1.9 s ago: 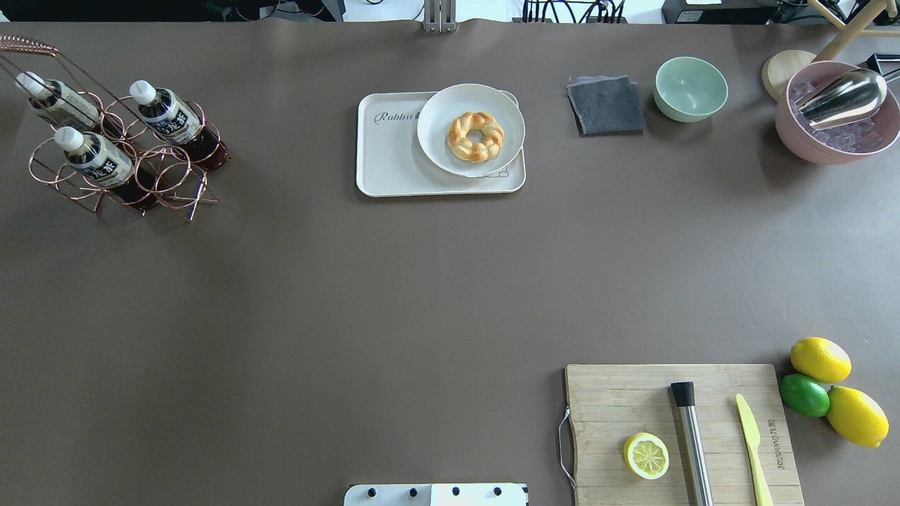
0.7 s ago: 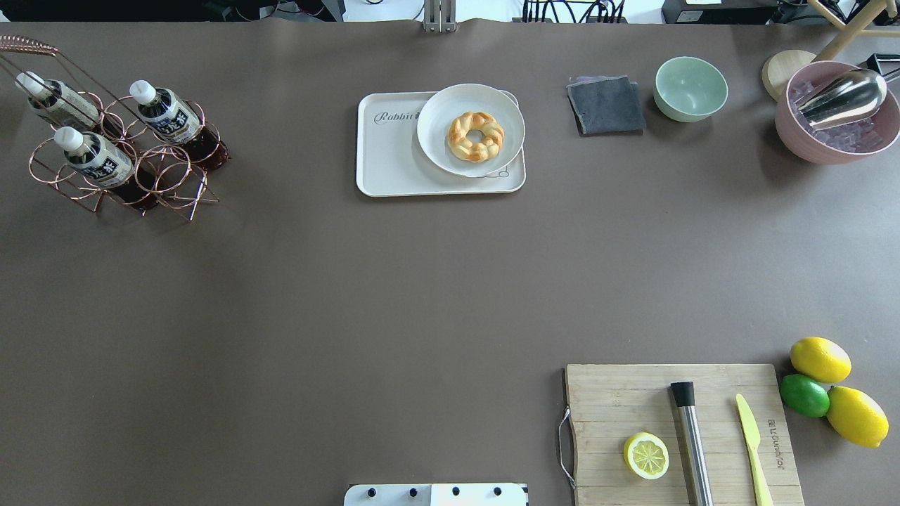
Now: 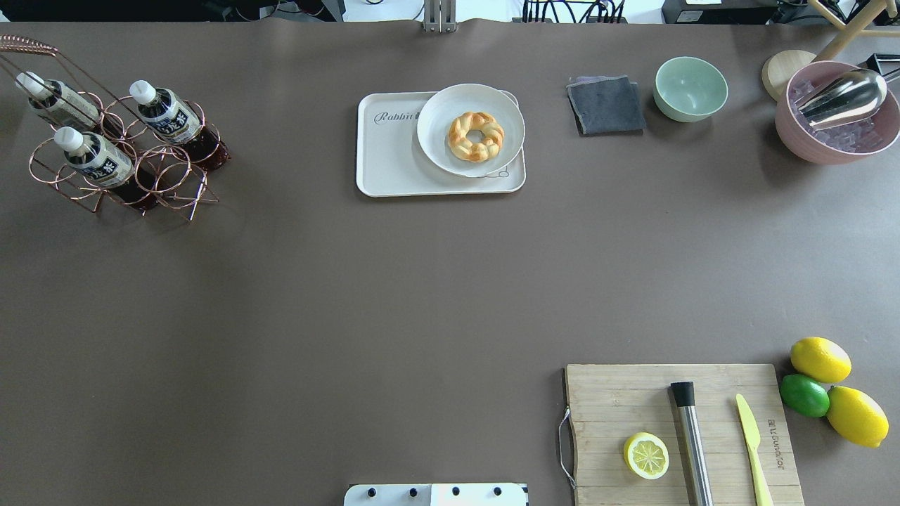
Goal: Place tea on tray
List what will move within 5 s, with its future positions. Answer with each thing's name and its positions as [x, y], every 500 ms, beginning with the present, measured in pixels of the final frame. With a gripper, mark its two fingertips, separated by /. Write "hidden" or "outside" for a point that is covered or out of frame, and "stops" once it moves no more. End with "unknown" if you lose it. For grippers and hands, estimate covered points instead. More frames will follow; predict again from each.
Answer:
robot's left gripper: outside outside outside outside outside outside outside/[44, 144] [30, 132]/[88, 137] [45, 137]/[97, 142] [66, 139]/[87, 141] [38, 114]/[61, 116]

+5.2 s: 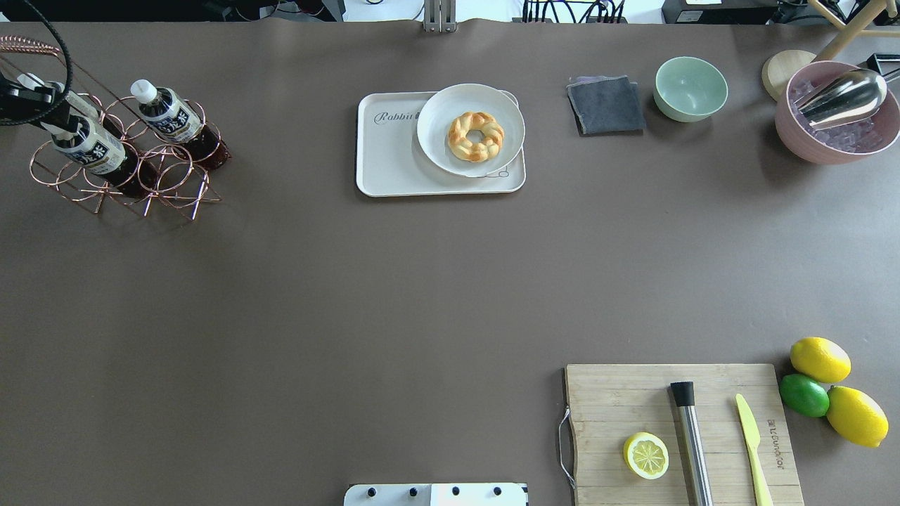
dark tea bottle with white cap: [103, 155] [184, 179] [266, 203] [344, 227] [386, 254] [429, 282] [432, 291] stops
robot's left gripper: [10, 97]/[35, 100] outside [150, 128]/[179, 127] [317, 187]/[344, 189] [398, 226]/[422, 229] [416, 249]/[440, 252] [420, 257]/[443, 260] [411, 256]/[456, 262] [344, 215]/[411, 224] [200, 174]/[265, 189] [58, 144]/[123, 163]
robot's right gripper: outside outside outside outside outside outside outside outside outside [753, 170]/[809, 173] [525, 235]/[590, 245]

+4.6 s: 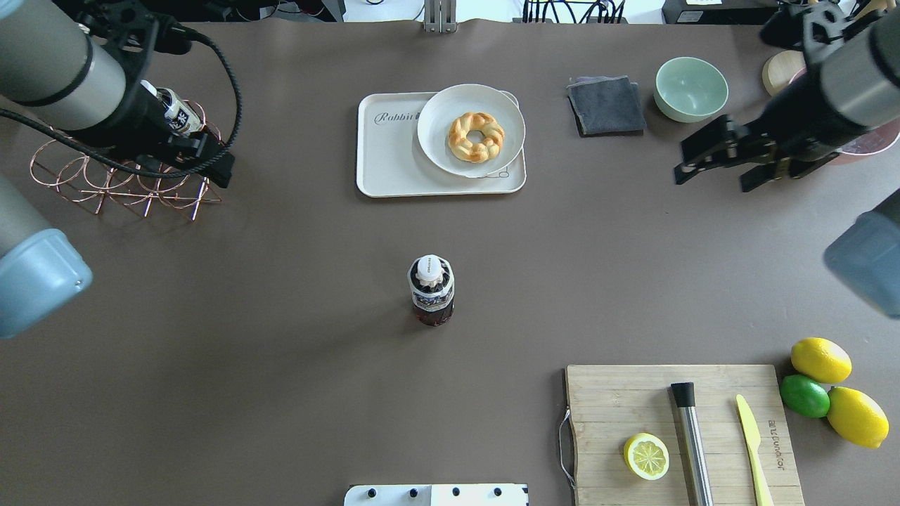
dark tea bottle with white cap: [432, 291] [432, 291] [432, 291] [432, 291] [432, 291] [430, 288] [422, 252] [408, 188] hidden hidden hidden
robot's left gripper: [161, 165]/[226, 180] [26, 141]/[92, 160] outside/[44, 162] outside/[40, 164] outside/[40, 164] outside/[40, 164] outside/[30, 172] outside outside stops
robot's right gripper: [683, 179]/[742, 185] [488, 249]/[553, 261] [404, 267]/[468, 280] [399, 279]/[451, 288] [405, 274]/[448, 279] [405, 267]/[440, 270] [405, 242]/[430, 243] [384, 156]/[407, 157] [358, 83]/[380, 86] stops

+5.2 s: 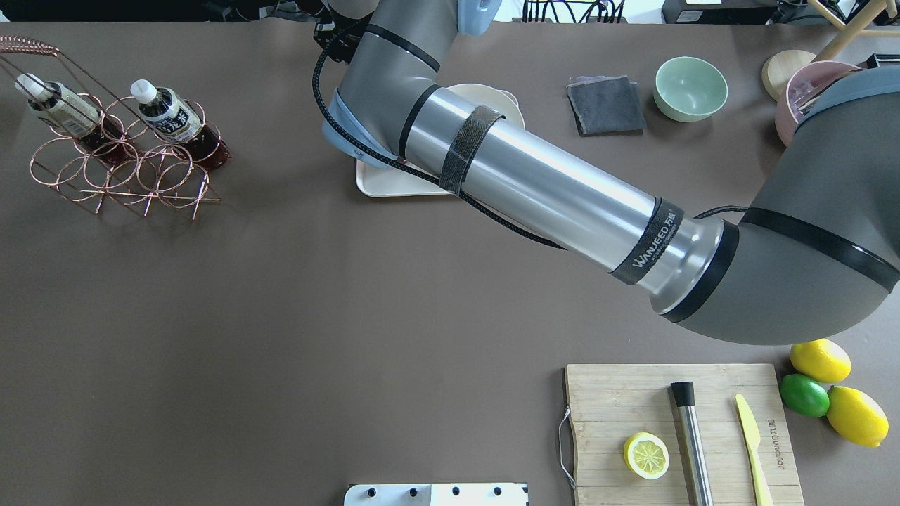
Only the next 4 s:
robot's right gripper: [359, 78]/[381, 82] [349, 55]/[410, 65] [512, 72]/[576, 72] [722, 117]/[784, 106] [899, 152]/outside outside outside outside outside

